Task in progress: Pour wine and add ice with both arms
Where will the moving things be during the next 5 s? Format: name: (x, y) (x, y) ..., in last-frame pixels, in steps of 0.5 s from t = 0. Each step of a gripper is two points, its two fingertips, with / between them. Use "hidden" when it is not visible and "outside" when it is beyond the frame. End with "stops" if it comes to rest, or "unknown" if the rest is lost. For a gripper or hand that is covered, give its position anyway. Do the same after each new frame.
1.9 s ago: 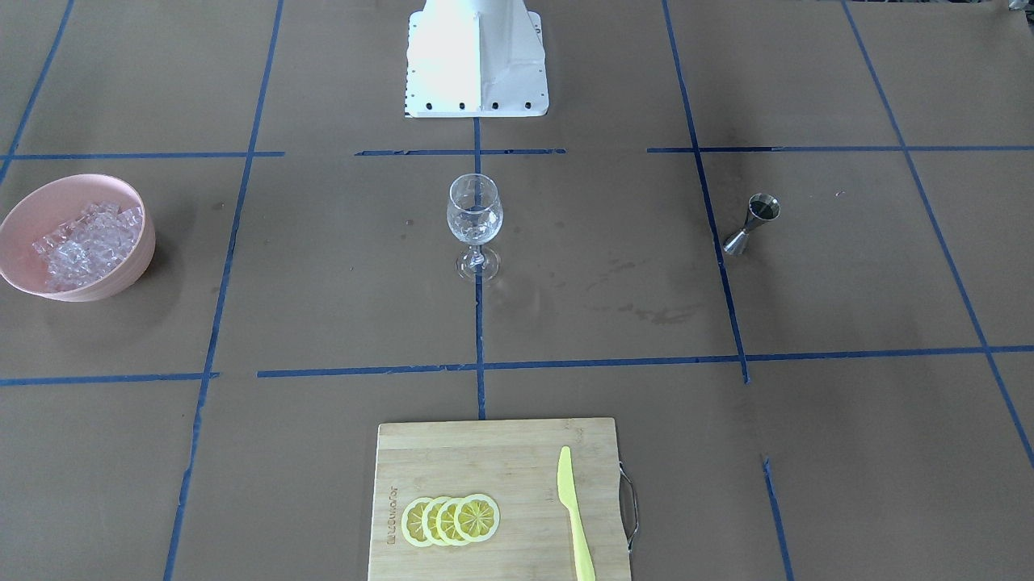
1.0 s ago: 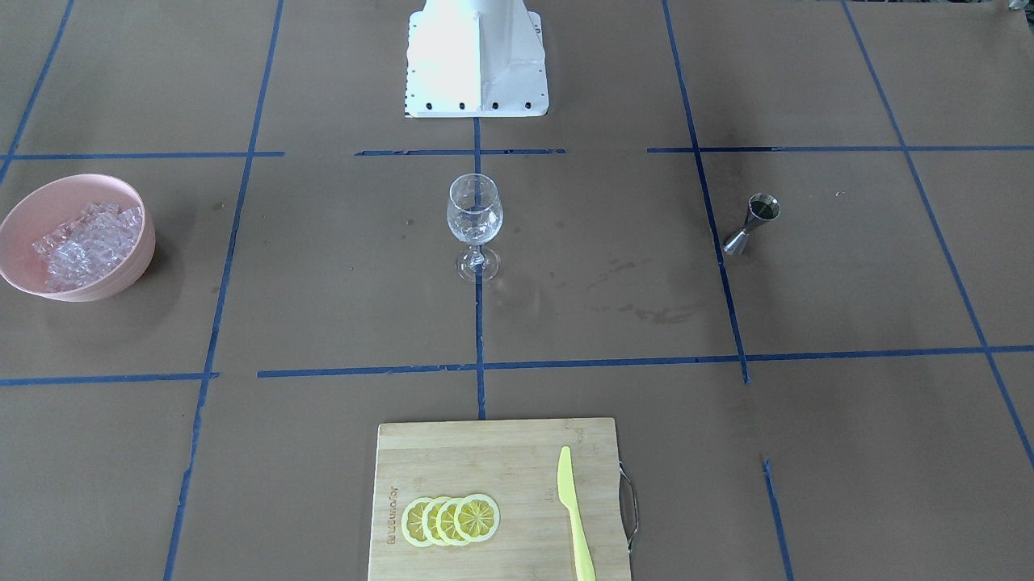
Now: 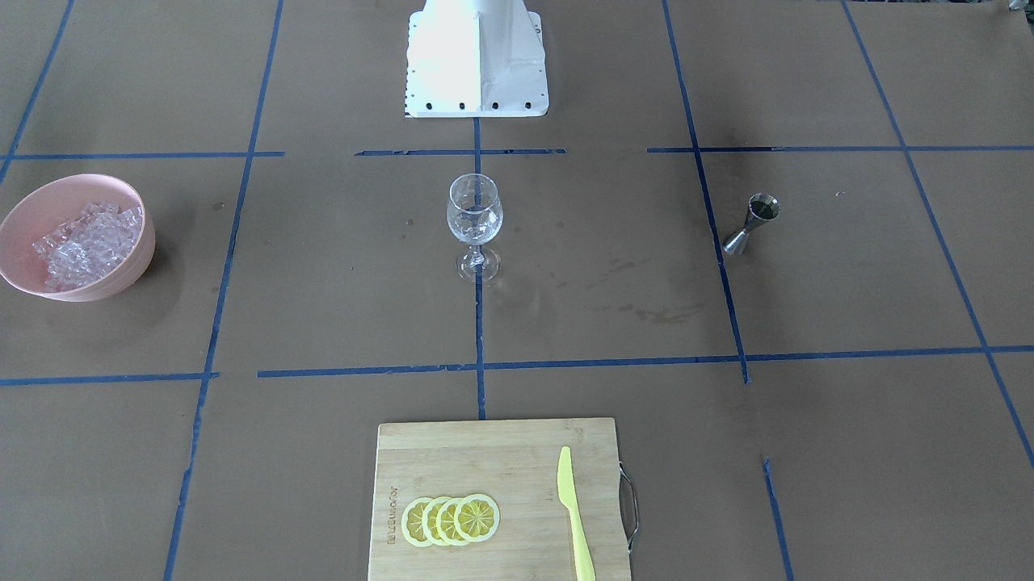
robot's left gripper: outside outside outside/(1012, 179) (929, 227)/(865, 194) (833, 232)/(772, 208) (805, 219)/(745, 203) (794, 212)/(736, 203) (801, 220)/(745, 214) (793, 227)/(738, 222) (769, 235)/(722, 230) (758, 240)/(732, 237)

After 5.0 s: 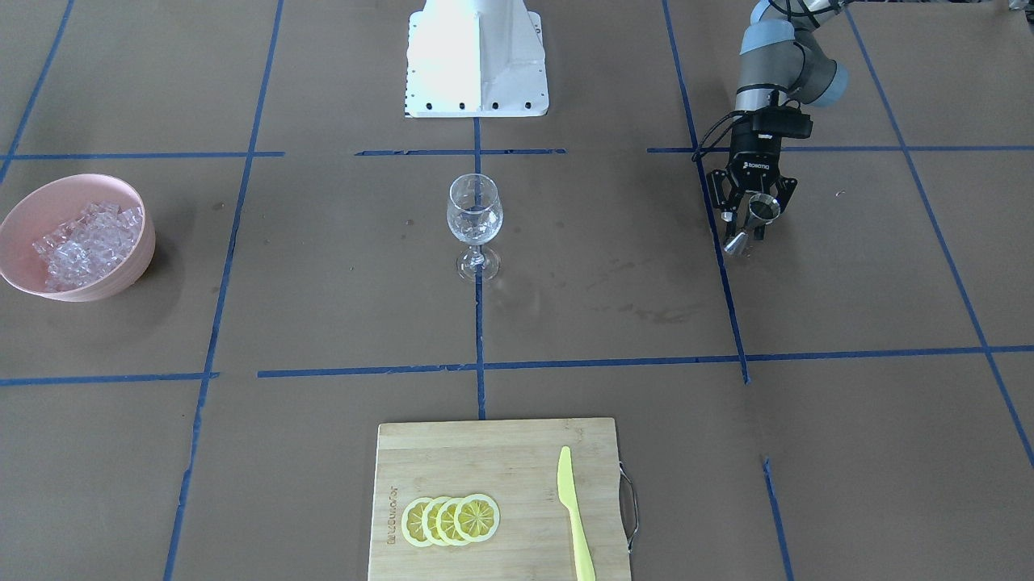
steel jigger: (751, 224) (751, 224) (751, 224) (749, 220) (744, 211) (739, 202) (713, 199) (676, 202) (640, 207) (596, 206) (561, 199)
robot's left gripper: (758, 240)/(732, 237) (760, 240)/(733, 237) (761, 240)/(734, 238) (757, 242)/(743, 241) (759, 238)/(746, 237) (753, 226)/(740, 223) (709, 220)/(696, 215) (684, 227)/(670, 222) (636, 234)/(622, 229) (602, 231)/(588, 227) (558, 229)/(544, 226)

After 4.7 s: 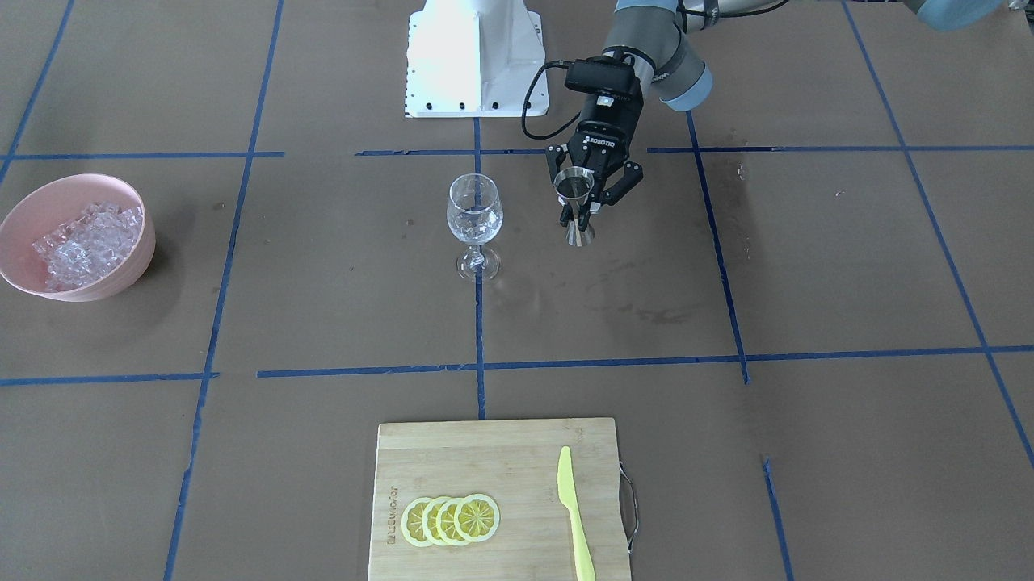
steel jigger: (575, 205) (550, 194) (526, 184) (517, 179) (515, 176) (517, 176) (524, 181) (530, 185) (531, 182) stops
robot's left gripper: (581, 231)/(566, 227) (550, 226)/(537, 223) (530, 210)/(518, 209) (520, 201)/(510, 201) (519, 197)/(512, 199) (522, 196)/(516, 199) (530, 203)/(523, 206) (535, 206)/(530, 210) (538, 203)/(535, 209) (537, 198)/(536, 205) (534, 196)/(535, 203)

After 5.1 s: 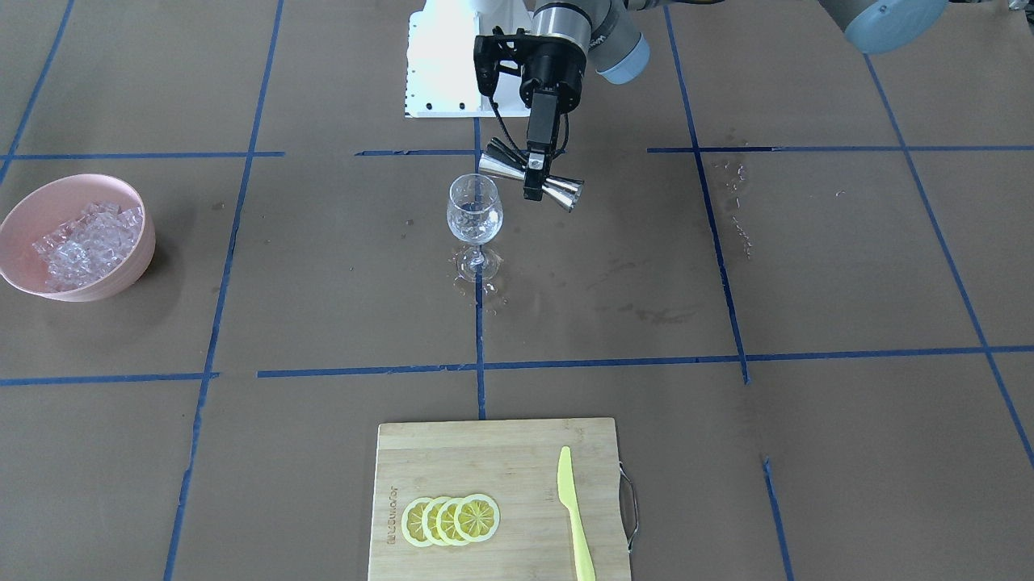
steel jigger: (530, 174) (546, 171) (562, 168) (624, 166) (685, 165) (710, 170) (721, 179) (735, 192) (750, 204) (757, 214) (756, 218)
robot's left gripper: (534, 194)/(534, 201) (543, 182)/(540, 191) (567, 185)/(563, 193) (647, 188)/(639, 195) (701, 187)/(688, 188) (703, 190)/(689, 186) (721, 203)/(707, 198) (733, 218)/(721, 213) (744, 228)/(732, 223) (755, 237)/(742, 233) (755, 241)/(742, 237)

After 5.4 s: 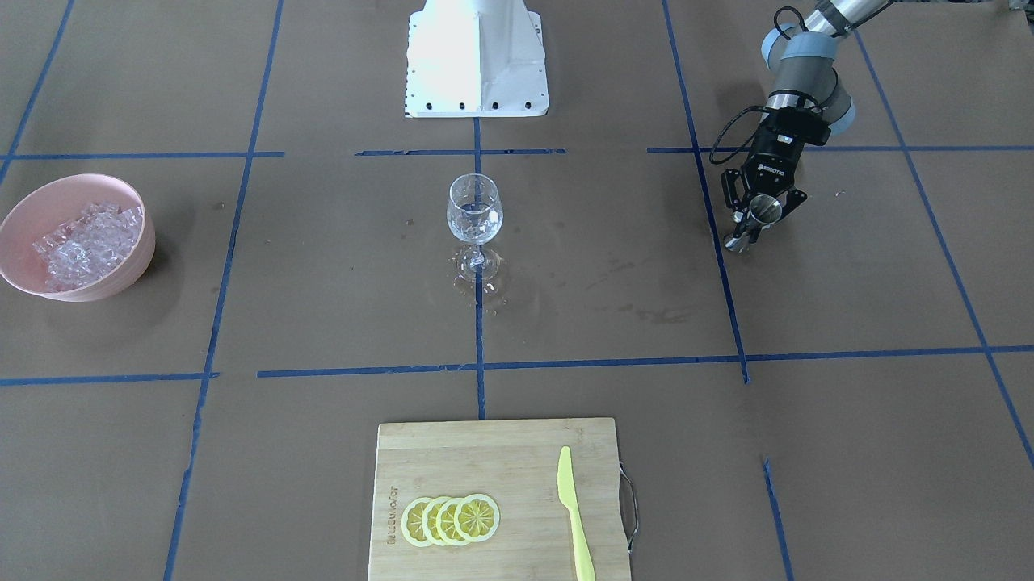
robot's left gripper: (751, 242)/(739, 238) (748, 242)/(735, 238) (750, 243)/(733, 238) (757, 242)/(727, 233) (774, 234)/(721, 216) (789, 230)/(734, 213) (791, 226)/(733, 206) (828, 263)/(766, 237) (950, 298)/(875, 270) outside outside

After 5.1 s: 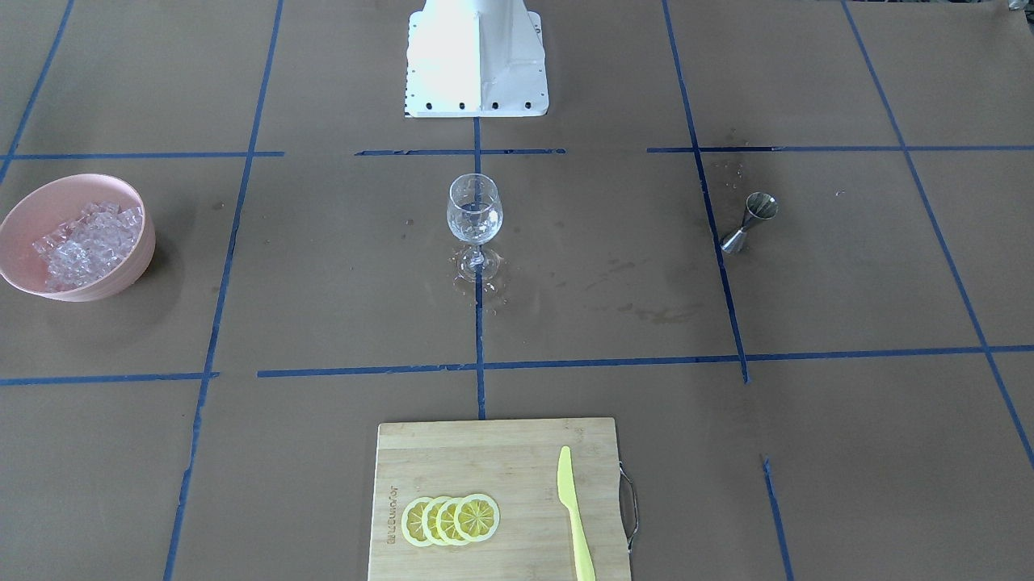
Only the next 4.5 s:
robot's right gripper: outside outside outside outside (22, 243)/outside (69, 245)/(18, 248) (94, 249)/(54, 251) (95, 252)/(57, 253) (91, 254)/(63, 255) (90, 250)/(74, 251)

